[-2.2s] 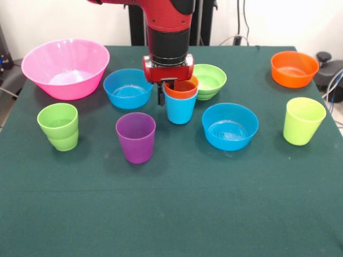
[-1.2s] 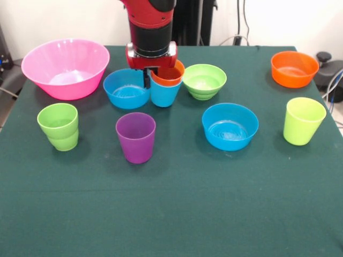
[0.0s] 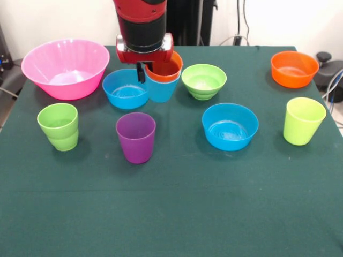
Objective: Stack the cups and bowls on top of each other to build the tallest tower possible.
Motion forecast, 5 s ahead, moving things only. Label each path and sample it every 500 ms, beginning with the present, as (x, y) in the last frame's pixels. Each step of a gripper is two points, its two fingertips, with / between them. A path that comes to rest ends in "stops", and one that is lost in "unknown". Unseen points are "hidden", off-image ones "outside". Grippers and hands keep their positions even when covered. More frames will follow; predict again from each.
orange cup: (163, 73) (164, 69) (155, 70) (133, 68) (108, 63) (106, 78) (116, 84) (123, 84) (128, 85) (129, 83) (126, 80)
blue cup: (162, 80) (163, 76) (154, 78) (133, 77) (108, 72) (105, 87) (116, 92) (123, 92) (127, 94) (128, 91) (125, 89)
purple cup: (136, 137) (136, 137) (136, 137) (136, 137) (136, 137) (136, 137) (137, 137) (140, 137) (143, 138) (138, 136) (134, 134)
gripper: (148, 81)/(148, 81) (149, 77)/(149, 77) (139, 81)/(139, 81) (116, 78)/(116, 78) (87, 70)/(87, 70) (88, 88)/(88, 88) (101, 94)/(101, 94) (107, 93)/(107, 93) (112, 96)/(112, 96) (112, 92)/(112, 92) (108, 89)/(108, 89)

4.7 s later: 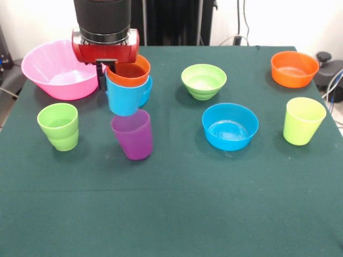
orange cup: (128, 80) (124, 80) (123, 82) (124, 85) (127, 88) (131, 90) (142, 91) (148, 94) (146, 101) (150, 106) (148, 108)
blue cup: (126, 89) (123, 88) (122, 91) (123, 94) (126, 97) (130, 99) (141, 100) (146, 103) (145, 110) (148, 115) (147, 117)
purple cup: (133, 134) (135, 134) (137, 135) (138, 134) (139, 134) (139, 134) (139, 135) (140, 134) (141, 134) (144, 133) (144, 133)
gripper: (110, 90)/(110, 90) (107, 89)/(107, 89) (104, 91)/(104, 91) (107, 96)/(107, 96) (110, 99)/(110, 99) (113, 100)/(113, 100) (127, 101)/(127, 101) (130, 104)/(130, 104) (127, 111)/(127, 111) (135, 118)/(135, 118) (132, 119)/(132, 119)

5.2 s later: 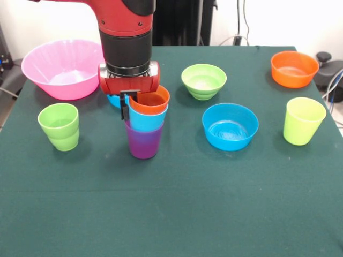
orange cup: (148, 109) (147, 109) (139, 123) (139, 123) (139, 123) (139, 123) (130, 118) (128, 118) (130, 120) (132, 122) (133, 122)
blue cup: (147, 118) (146, 118) (140, 128) (140, 128) (140, 128) (140, 128) (133, 124) (132, 123) (133, 126) (135, 128) (136, 128)
purple cup: (144, 133) (144, 133) (140, 133) (140, 133) (140, 133) (140, 133) (136, 129) (134, 128) (135, 130) stops
gripper: (132, 118)/(132, 118) (131, 118)/(131, 118) (142, 118)/(121, 119) (142, 118)/(122, 119) (142, 118)/(121, 119) (137, 121)/(116, 122) (126, 129)/(106, 130) (125, 130)/(106, 131) (123, 133)/(109, 134) (124, 134)/(117, 135) (124, 134)/(117, 135)

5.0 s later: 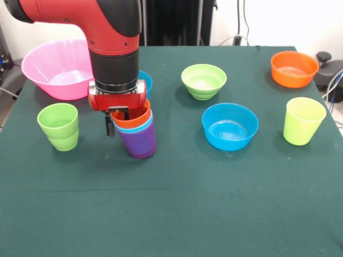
orange cup: (133, 122) (137, 123) (141, 123) (141, 123) (142, 123) (144, 122) (146, 121) (148, 121) (148, 120) (146, 121) (141, 122)
blue cup: (136, 128) (138, 128) (142, 129) (142, 129) (143, 129) (144, 128) (146, 127) (148, 127) (148, 126) (146, 127) (142, 128)
purple cup: (137, 132) (139, 133) (143, 134) (143, 134) (143, 134) (145, 133) (146, 132) (147, 132) (147, 131) (146, 132) (143, 132)
gripper: (124, 134)/(117, 135) (125, 135)/(120, 135) (129, 135)/(126, 135) (129, 135)/(125, 135) (129, 134)/(126, 134) (130, 134)/(127, 134) (132, 132)/(130, 133) (133, 131)/(131, 131) (133, 130)/(132, 130) (135, 131)/(130, 130) (144, 131)/(124, 131)

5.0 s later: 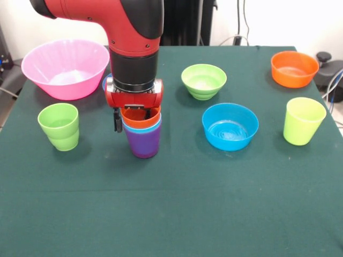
gripper: (144, 131)/(124, 131) (144, 131)/(124, 131) (146, 127)/(126, 127) (149, 116)/(130, 116) (145, 100)/(125, 100) (143, 95)/(122, 94) (144, 84)/(122, 84) (158, 67)/(136, 66) (180, 62)/(160, 61) (194, 68)/(174, 67) (186, 81)/(168, 79)

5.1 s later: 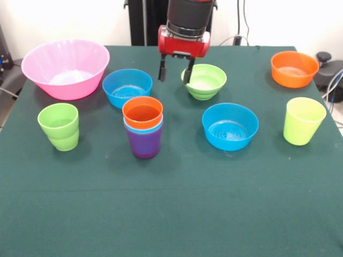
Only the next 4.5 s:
green bowl: (204, 81) (207, 80) stops
gripper: (184, 83)/(166, 80) (180, 85)/(163, 83) (183, 78)/(167, 76) (184, 74)/(168, 72) (182, 72)/(165, 70) (182, 70)/(165, 68) (192, 70)/(175, 69) (197, 72)/(181, 71) (198, 82)/(183, 81) (194, 84)/(189, 84)

